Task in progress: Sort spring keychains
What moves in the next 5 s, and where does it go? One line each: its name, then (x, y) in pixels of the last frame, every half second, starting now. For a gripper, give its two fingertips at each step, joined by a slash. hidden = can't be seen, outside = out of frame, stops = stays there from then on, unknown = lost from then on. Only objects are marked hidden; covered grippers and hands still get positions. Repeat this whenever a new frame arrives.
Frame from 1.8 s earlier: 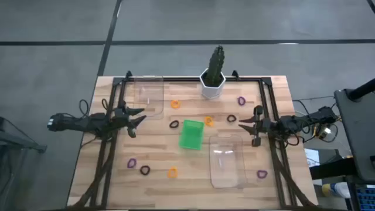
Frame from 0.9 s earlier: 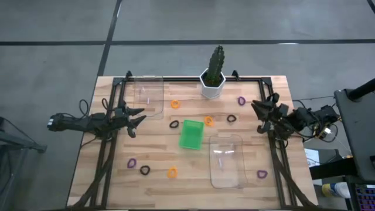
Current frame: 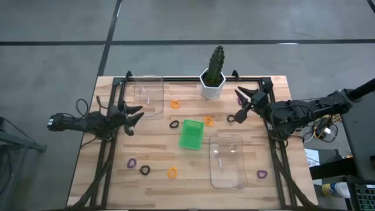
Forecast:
robot's left gripper: (144, 109)/(146, 114) (143, 102)/(145, 109) (171, 108)/(173, 115) (176, 92)/(178, 98) (185, 91)/(187, 97) (179, 97)/(181, 103) (177, 103)/(180, 108) (175, 101)/(178, 106) (175, 103)/(178, 108) (174, 105)/(177, 109) (176, 109)/(176, 109)

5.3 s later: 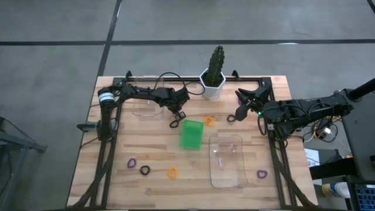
orange spring keychain: hidden hidden (181, 103) (175, 119) (184, 121) (192, 125) (192, 127) (192, 128) (193, 130) stops
robot's left gripper: (177, 108)/(177, 108) (179, 100)/(179, 100) (183, 107)/(183, 107) (167, 120)/(167, 120) (185, 117)/(185, 117) (191, 128)/(191, 128) (191, 129)/(191, 130) (191, 128)/(191, 128) (190, 125)/(191, 128) (189, 122)/(190, 125) (169, 123)/(171, 126)

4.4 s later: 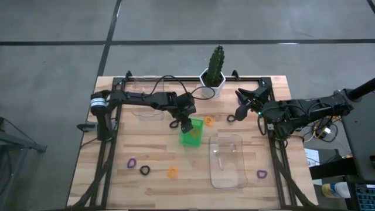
robot's left gripper: (190, 123)/(191, 126) (173, 121)/(175, 124) (161, 126)/(163, 129) (160, 116)/(162, 118) (159, 103)/(160, 105) (154, 98)/(155, 101) (150, 104)/(151, 107) stops
robot's right gripper: (236, 91)/(238, 90) (235, 91)/(238, 89) (218, 102)/(220, 100) (212, 108)/(214, 105) (214, 116)/(215, 113) (212, 120)/(215, 116) (211, 122)/(214, 118) (209, 120)/(212, 116) (209, 121)/(214, 116) stops

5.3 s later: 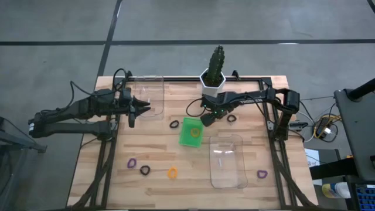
orange spring keychain: hidden hidden hidden (210, 120) hidden (214, 124) (208, 126) (198, 126) (191, 127) (191, 131) (192, 134)
robot's right gripper: (210, 120)/(215, 117) (209, 122)/(215, 119) (209, 122)/(213, 119) (210, 118)/(211, 118) (213, 110)/(213, 110) (210, 121)/(209, 121) (215, 130)/(215, 130) (192, 121)/(192, 121) (193, 126)/(193, 126) (193, 129)/(193, 129) (193, 131)/(194, 129)

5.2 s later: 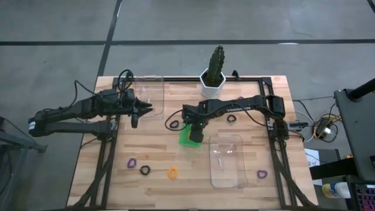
robot's left gripper: (151, 105)/(152, 108) (152, 108)/(153, 112) (152, 108)/(153, 111) (155, 109)/(155, 112) (165, 122)/(164, 126) (162, 145)/(162, 148) (165, 159)/(166, 162) (174, 171)/(176, 174) (169, 167)/(171, 170) stops
robot's right gripper: (193, 131)/(194, 129) (197, 128)/(197, 126) (204, 123)/(204, 121) (223, 120)/(223, 118) (231, 120)/(231, 117) (231, 121)/(231, 119) (231, 124)/(231, 122) (234, 132)/(233, 130) stops

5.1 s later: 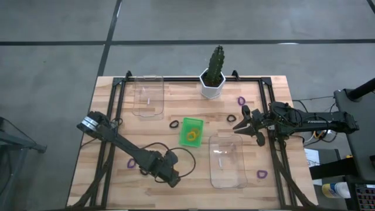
orange spring keychain: hidden hidden hidden hidden hidden hidden (176, 161) (186, 158) (196, 154) (196, 134) (194, 127)
robot's left gripper: (171, 170)/(173, 173) (170, 170)/(172, 172) (166, 169)/(169, 171) (167, 169)/(170, 171) (166, 168)/(168, 169) (167, 167)/(167, 167) (172, 163)/(172, 163) (186, 156)/(186, 156) (192, 157)/(192, 157) (192, 131)/(192, 131) (189, 126)/(189, 126)

